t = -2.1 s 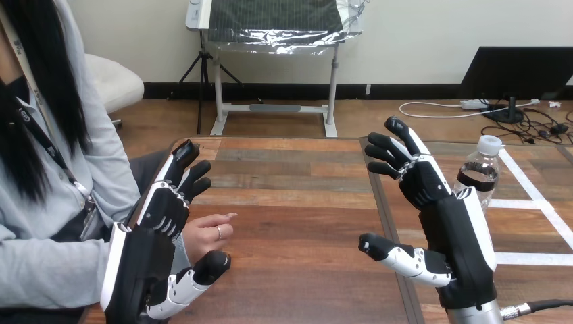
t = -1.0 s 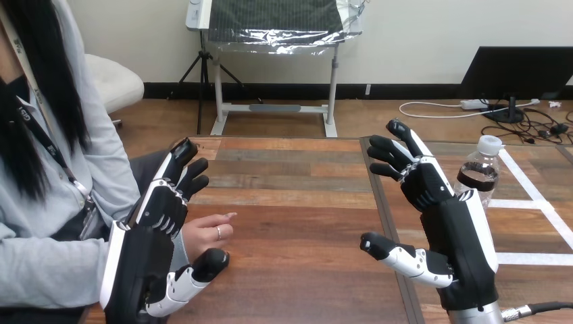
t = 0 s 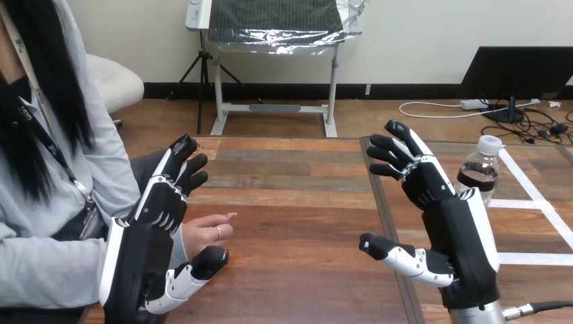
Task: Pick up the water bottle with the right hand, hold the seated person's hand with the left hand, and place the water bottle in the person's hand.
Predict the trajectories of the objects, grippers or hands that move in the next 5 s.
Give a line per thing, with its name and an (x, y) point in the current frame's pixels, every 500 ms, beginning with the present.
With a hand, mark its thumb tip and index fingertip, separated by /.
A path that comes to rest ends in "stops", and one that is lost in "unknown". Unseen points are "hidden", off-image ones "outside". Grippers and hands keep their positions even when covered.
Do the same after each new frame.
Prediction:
left robot hand: (224, 253)/(188, 136) (221, 251)/(186, 136) (221, 250)/(186, 136) (221, 249)/(186, 136) (221, 248)/(187, 135) (221, 248)/(187, 135) (221, 247)/(187, 134) (219, 245)/(184, 134) (215, 245)/(175, 132) stops
right robot hand: (362, 241)/(389, 123) (368, 219)/(398, 106) (407, 169)/(450, 61) (461, 110)/(517, 9) (472, 83)/(529, 6) (482, 55)/(541, 3) (490, 37)/(548, 4) (488, 56)/(535, 23) (487, 78)/(533, 55) (480, 94)/(526, 75) (473, 105)/(520, 88)

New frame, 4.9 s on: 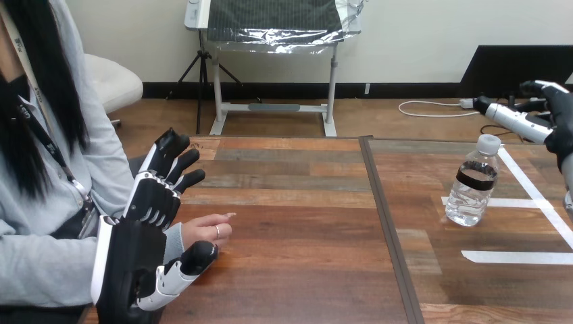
clear water bottle: (474, 183) (474, 183) (474, 183) (474, 183) (474, 183) (467, 184) (463, 184) (458, 185) (452, 188) (447, 192) (443, 196)
left robot hand: (214, 247)/(173, 130) (210, 251)/(171, 129) (207, 255)/(168, 129) (205, 262)/(166, 135) (201, 273)/(158, 139) (194, 281)/(149, 140) (185, 288)/(139, 149) (168, 286)/(116, 145) (174, 287)/(121, 144) (178, 288)/(127, 144) (180, 288)/(132, 144)
right robot hand: (475, 103)/(521, 86) (466, 113)/(514, 96) (457, 124)/(507, 106) (445, 131)/(488, 113) (437, 145)/(483, 128) (432, 153)/(479, 135) (426, 160)/(477, 145) (420, 173)/(469, 157) (421, 179)/(462, 161) (419, 187)/(456, 164) (416, 192)/(451, 167)

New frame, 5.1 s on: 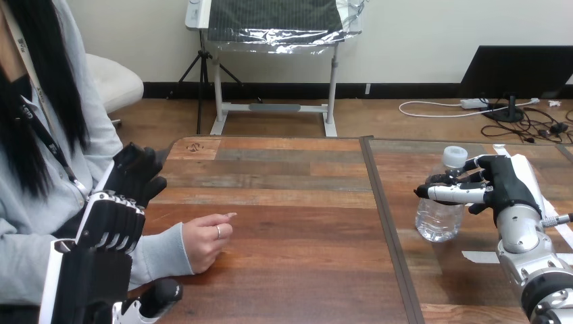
clear water bottle: (443, 196) (445, 197) (441, 194) (427, 184) (415, 174) (409, 167) (402, 160) (394, 156) (390, 150) (390, 140) (390, 130)
left robot hand: (179, 288)/(133, 144) (176, 286)/(130, 144) (180, 288)/(134, 145) (194, 278)/(149, 149) (209, 272)/(165, 153) (227, 272)/(182, 158) (230, 273)/(193, 162) (209, 269)/(189, 160) (192, 267)/(187, 164) (181, 276)/(179, 181) (170, 286)/(172, 199)
right robot hand: (415, 192)/(450, 167) (419, 190)/(449, 170) (416, 184)/(448, 167) (403, 174)/(436, 157) (393, 165)/(427, 147) (388, 157)/(421, 138) (382, 152)/(415, 132) (376, 148)/(407, 127) (372, 142)/(404, 120) (372, 133)/(404, 109) (372, 123)/(405, 99)

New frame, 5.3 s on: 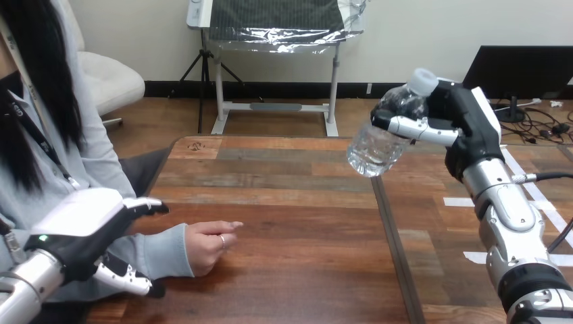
clear water bottle: (390, 124) (394, 117) (398, 118) (399, 118) (400, 117) (400, 117) (398, 119) (389, 125) (375, 139) (365, 163) (359, 182)
left robot hand: (164, 292)/(167, 209) (163, 300)/(166, 223) (164, 303)/(165, 226) stops
right robot hand: (372, 117)/(405, 93) (375, 111)/(408, 85) (380, 112)/(412, 84) (381, 112)/(413, 83) (382, 112)/(413, 81) (382, 113)/(413, 80) (379, 114)/(410, 80) (370, 119)/(400, 87) (357, 133)/(386, 101) (348, 158)/(376, 126) (343, 175)/(367, 143)
person's hand: (242, 224)/(229, 239) (250, 231)/(235, 243) (249, 233)/(236, 246) (251, 235)/(237, 247) (254, 236)/(239, 248) (257, 238)/(242, 250) (256, 238)/(242, 249) (255, 236)/(241, 247) (255, 235)/(242, 247) (254, 236)/(242, 248) (256, 233)/(252, 250)

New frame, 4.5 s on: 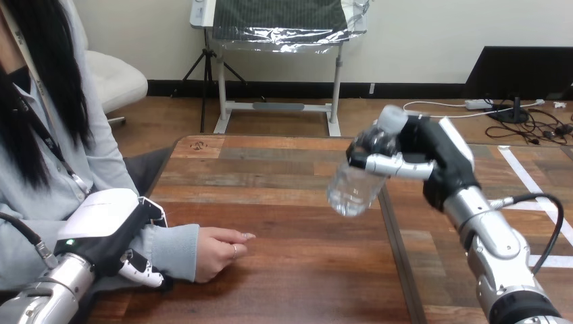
clear water bottle: (365, 163) (359, 182) (356, 190) (353, 195) (351, 195) (349, 194) (339, 195) (321, 196) (302, 192) (294, 182) (299, 161)
left robot hand: (171, 284)/(167, 227) (172, 284)/(168, 227) (175, 285)/(172, 227) (180, 285)/(177, 226) (185, 282)/(183, 222) (192, 278)/(190, 217) (197, 273)/(194, 210) (202, 268)/(198, 205) (208, 263)/(203, 200) (212, 251)/(207, 190) (221, 237)/(215, 173)
right robot hand: (348, 158)/(376, 126) (343, 175)/(367, 143) (340, 183)/(364, 152) (337, 188)/(362, 158) (335, 187)/(360, 158) (333, 187)/(359, 158) (322, 188)/(347, 158) (304, 191)/(329, 158) (281, 190)/(306, 155) (273, 183)/(297, 145) (277, 165)/(300, 122)
person's hand: (254, 236)/(242, 248) (256, 233)/(252, 250) (258, 228)/(272, 258) (261, 223)/(288, 261) (267, 218)/(299, 258) (272, 212)/(310, 256) (274, 206)/(319, 248) (276, 203)/(326, 242) (275, 202)/(326, 237) (277, 190)/(314, 218) (279, 168)/(315, 195)

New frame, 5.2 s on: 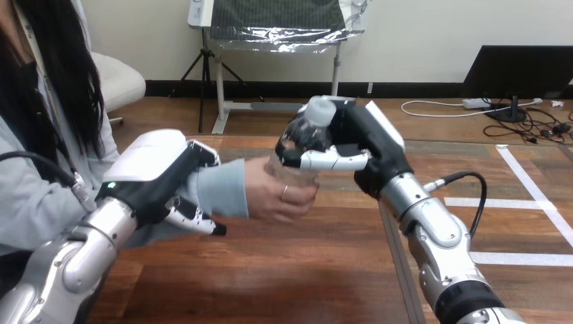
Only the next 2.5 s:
clear water bottle: (302, 152) (308, 147) (309, 147) (306, 147) (306, 145) (310, 141)
left robot hand: (225, 231)/(218, 166) (230, 224)/(223, 161) (232, 225)/(226, 162) (234, 227)/(228, 162) (241, 231)/(236, 158) (250, 237)/(247, 149)
right robot hand: (279, 157)/(302, 112) (288, 152)/(308, 107) (289, 153)/(309, 107) (288, 154)/(301, 107) (284, 152)/(288, 102) (279, 144)/(277, 92)
person's hand: (280, 158)/(317, 186) (285, 152)/(323, 182) (286, 152)/(325, 181) (285, 152)/(323, 181) (286, 154)/(323, 180) (291, 154)/(328, 177)

